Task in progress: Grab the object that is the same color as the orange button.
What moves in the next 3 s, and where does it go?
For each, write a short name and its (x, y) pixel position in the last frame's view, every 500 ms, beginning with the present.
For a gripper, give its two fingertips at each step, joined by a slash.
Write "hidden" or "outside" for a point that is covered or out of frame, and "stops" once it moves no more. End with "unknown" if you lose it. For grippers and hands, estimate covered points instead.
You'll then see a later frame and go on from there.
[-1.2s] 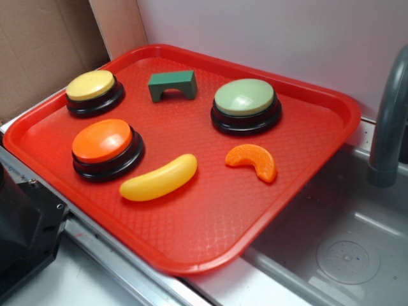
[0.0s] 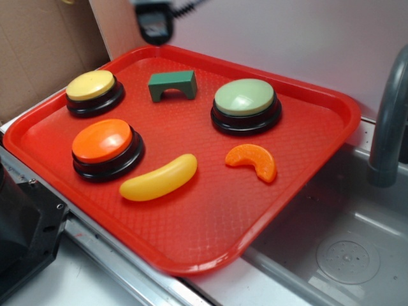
orange toy fruit slice: (254, 160) (254, 160) (254, 160) (256, 159) (255, 158) (227, 121) (159, 43)
robot's right gripper: (173, 4)/(169, 39) (246, 72)/(231, 113) (265, 118)/(244, 156) (273, 147)/(251, 182) (270, 158)/(258, 178) (237, 146)/(232, 166) (165, 28)/(178, 45)

